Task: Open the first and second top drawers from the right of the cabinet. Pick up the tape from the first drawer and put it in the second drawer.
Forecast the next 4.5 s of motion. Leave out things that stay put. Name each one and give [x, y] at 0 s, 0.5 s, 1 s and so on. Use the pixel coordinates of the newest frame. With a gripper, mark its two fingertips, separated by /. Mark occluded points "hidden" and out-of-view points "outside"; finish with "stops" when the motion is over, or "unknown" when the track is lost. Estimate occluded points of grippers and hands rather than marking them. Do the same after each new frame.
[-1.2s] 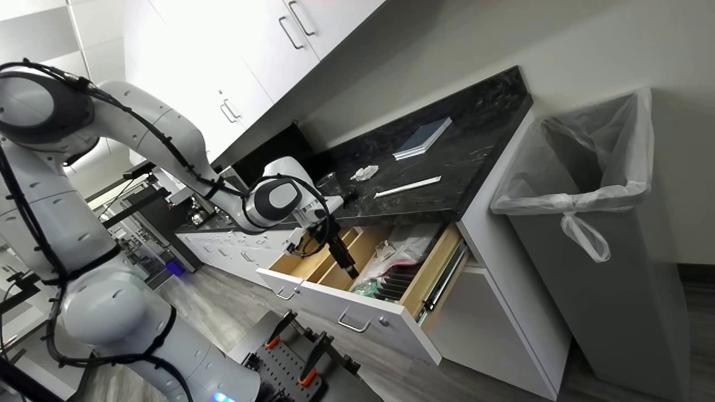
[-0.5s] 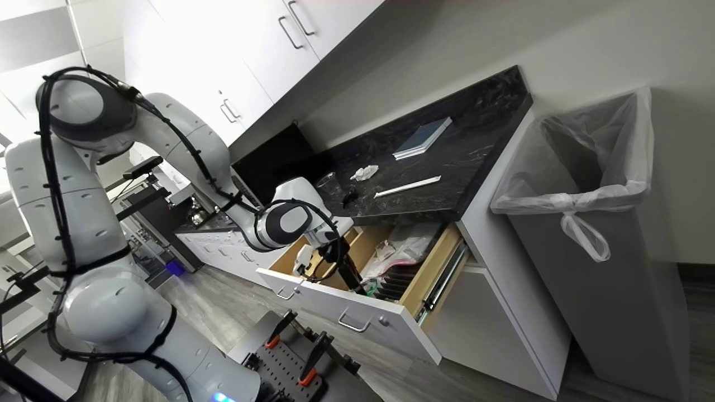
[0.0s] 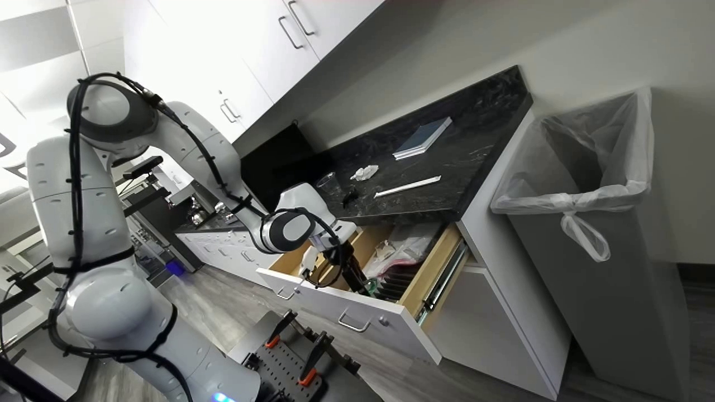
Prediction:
green and clear tape dispenser: [364, 289] [364, 289] [361, 281] [338, 257] [298, 238] [292, 237] [292, 245] [305, 253] [312, 264] [312, 262]
gripper: [368, 296]/[364, 281] [369, 298]/[367, 284] [368, 291]/[366, 277] [348, 263]/[345, 252] [305, 239]/[300, 234] [298, 240]/[293, 235] [299, 245]/[290, 242] [314, 253]/[304, 253] [320, 262]/[309, 262] [312, 248]/[300, 247]

